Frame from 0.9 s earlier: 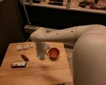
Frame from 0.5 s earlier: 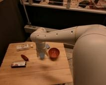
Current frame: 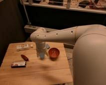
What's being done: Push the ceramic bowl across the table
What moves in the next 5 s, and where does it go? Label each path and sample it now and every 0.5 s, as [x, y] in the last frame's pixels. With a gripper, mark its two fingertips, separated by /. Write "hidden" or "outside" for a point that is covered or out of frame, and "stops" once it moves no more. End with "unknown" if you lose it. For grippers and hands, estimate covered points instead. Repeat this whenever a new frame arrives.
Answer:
robot's right gripper: [38, 56]/[48, 55] [38, 56]/[48, 55] [38, 56]/[48, 55] [38, 56]/[48, 55] [37, 55]/[48, 54] [44, 52]/[50, 52] [46, 52]/[46, 52] [45, 51]/[46, 51] [45, 52]/[46, 52] stops

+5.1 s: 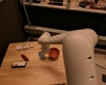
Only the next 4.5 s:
red ceramic bowl: [54, 53] [55, 53] [59, 53] [58, 53] [58, 53] hidden hidden hidden hidden hidden
robot's right gripper: [46, 52]/[46, 52] [48, 53]/[49, 53] [51, 52]/[52, 52] [48, 52]/[49, 51] [49, 52]/[49, 52] [56, 52]/[57, 51] [69, 51]/[70, 51] [56, 52]/[57, 52] [45, 52]/[49, 52] [45, 52]/[48, 52]

